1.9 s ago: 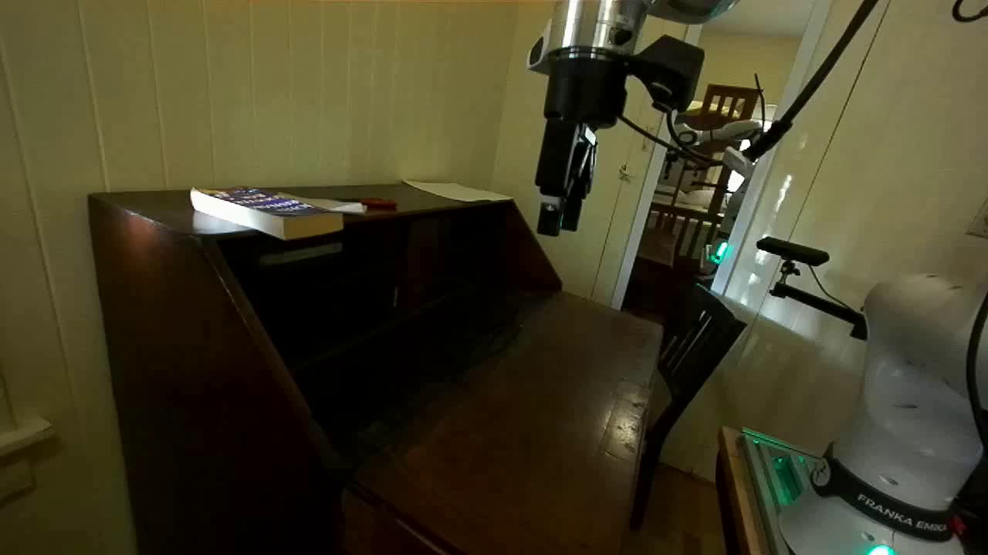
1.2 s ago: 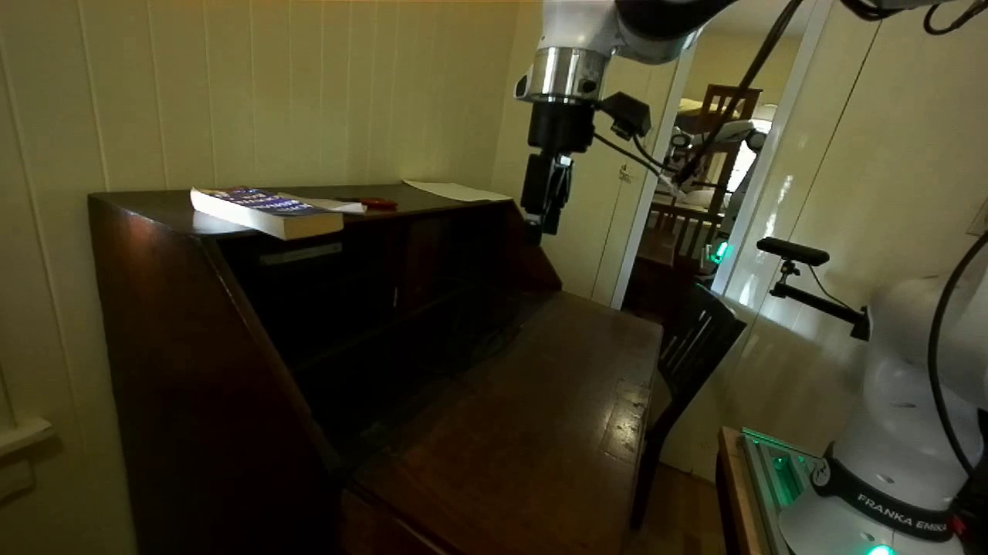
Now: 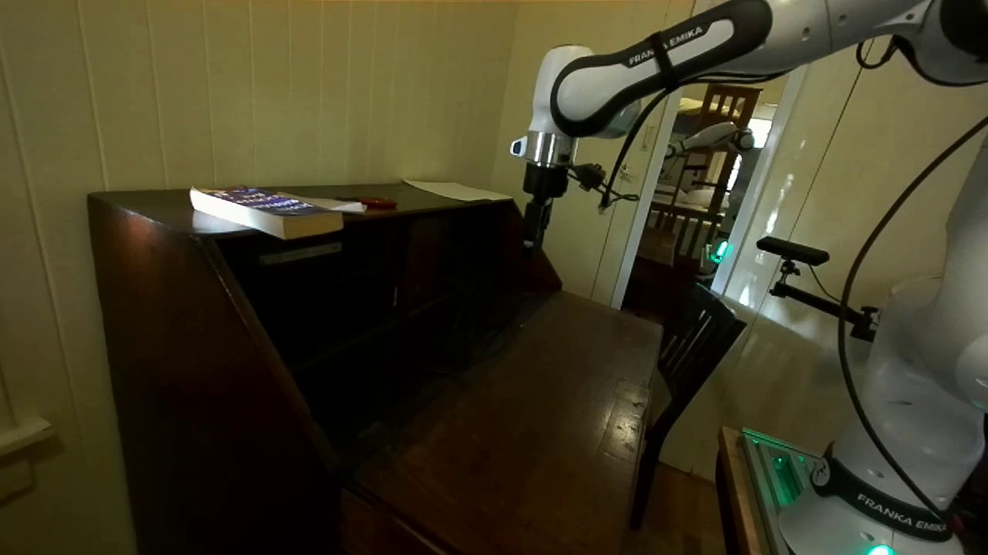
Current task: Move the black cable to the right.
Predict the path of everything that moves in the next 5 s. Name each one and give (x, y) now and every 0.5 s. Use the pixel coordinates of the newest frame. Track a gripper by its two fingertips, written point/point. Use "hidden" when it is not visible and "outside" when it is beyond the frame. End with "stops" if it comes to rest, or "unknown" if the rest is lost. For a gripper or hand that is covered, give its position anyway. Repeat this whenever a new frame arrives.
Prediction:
black cable: (476, 327) (476, 327) (476, 327) (476, 327) (476, 327) (476, 327) (477, 323) (490, 308) (516, 312) (529, 341) (534, 352)
gripper: (537, 247)/(528, 258) (529, 260)/(520, 275) (514, 260)/(505, 276) (499, 265)/(493, 283) (497, 277)/(492, 295) (494, 287)/(492, 294) (493, 285)/(493, 286) (517, 240)/(517, 241) (567, 234)/(569, 235) (580, 303)/(580, 303) (550, 305)/(550, 305)

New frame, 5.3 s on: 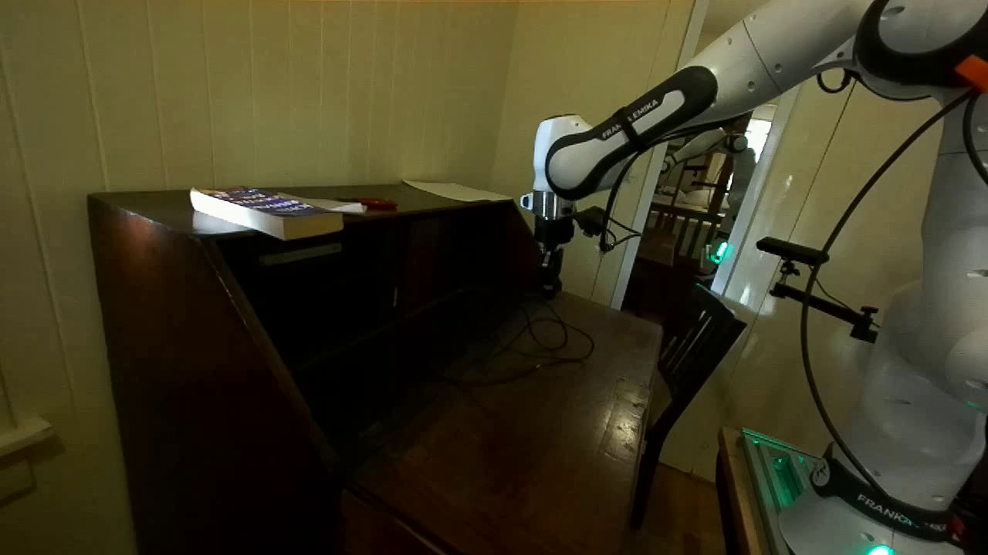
gripper: (551, 294)/(550, 297) (552, 285)/(547, 297) (539, 277)/(536, 294) (545, 298)/(541, 319) (547, 305)/(544, 326) (546, 323)/(547, 352) (523, 330)/(523, 362) (511, 324)/(506, 352) (499, 342)/(494, 355) (508, 330)/(499, 347) (518, 320)/(507, 330)

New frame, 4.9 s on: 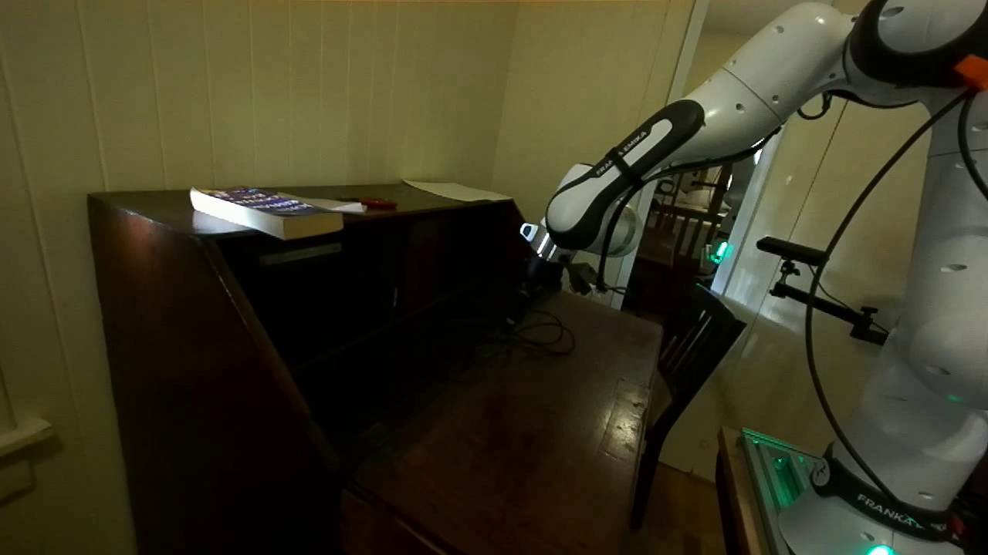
gripper: (517, 320)/(506, 332) (509, 313)/(498, 319) (508, 310)/(491, 318) (503, 320)/(484, 326) (496, 333)/(483, 335) (490, 337)/(487, 337) (491, 329)/(490, 329) (501, 314)/(492, 320) (495, 311)/(479, 323) (498, 326)/(480, 338) (493, 331)/(480, 338)

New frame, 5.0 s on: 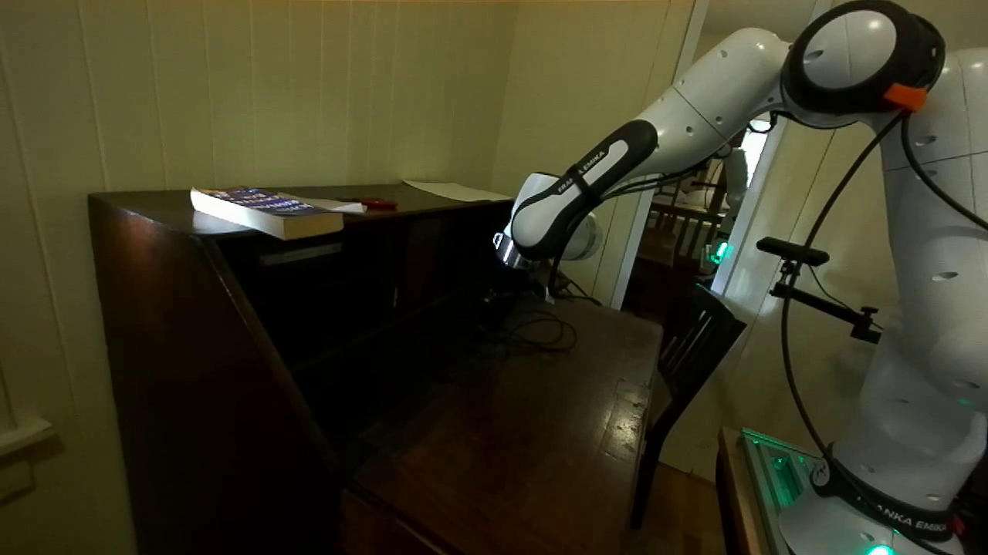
gripper: (493, 331)/(480, 338) (489, 332)/(484, 335) (503, 317)/(488, 326) (500, 316)/(479, 326) (499, 320)/(476, 328) (497, 323)/(475, 332) (486, 331)/(470, 337) (476, 336)/(472, 337) (479, 333)/(478, 334) (510, 329)/(510, 329) (550, 323)/(551, 324)

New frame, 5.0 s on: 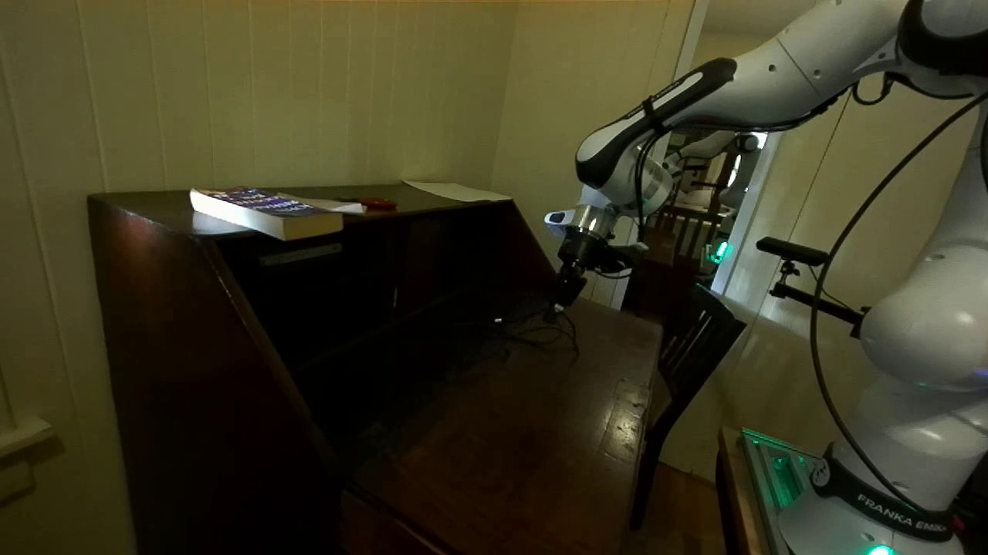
black cable: (520, 335) (529, 327) (537, 331) (550, 349) stops
gripper: (550, 323)/(551, 324) (566, 298)/(566, 299) (583, 312)/(583, 312) (596, 369)/(595, 370) (590, 372)/(587, 382) (601, 326)/(592, 346) (609, 300)/(592, 317) (601, 307)/(579, 317) (594, 305)/(573, 313) (571, 317)/(554, 326) (557, 323)/(550, 328)

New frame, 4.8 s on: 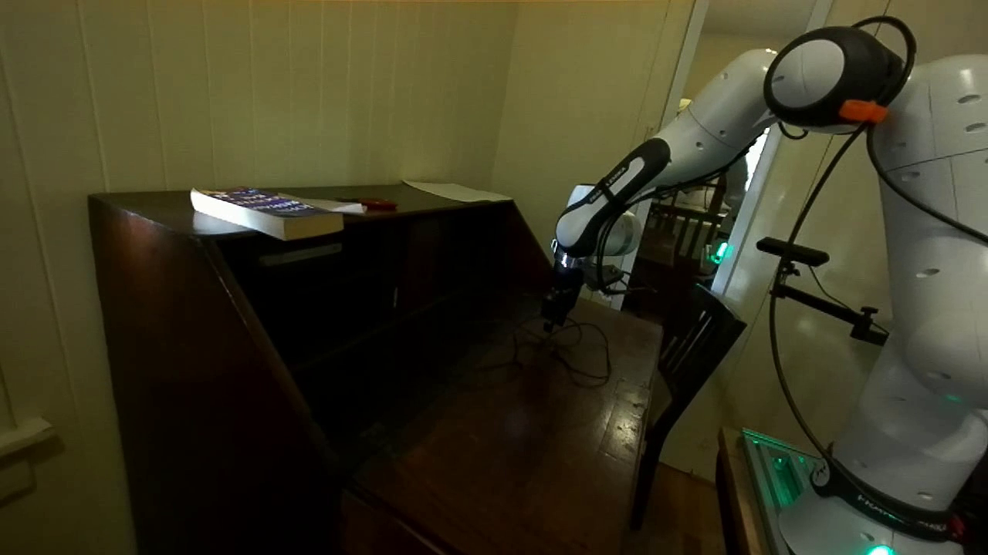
black cable: (551, 353) (544, 336) (537, 320) (532, 302) (529, 289) (527, 283) (519, 277) (507, 272) (492, 276) (469, 304) (457, 327)
gripper: (560, 323)/(548, 330) (557, 321)/(555, 322) (552, 281)/(552, 281) (543, 250)/(543, 250) (559, 219)/(559, 220) (562, 204)/(562, 205) (568, 191)/(567, 192) (568, 201)/(567, 203) (503, 199)/(502, 200) (444, 238)/(443, 239) (455, 283)/(458, 297)

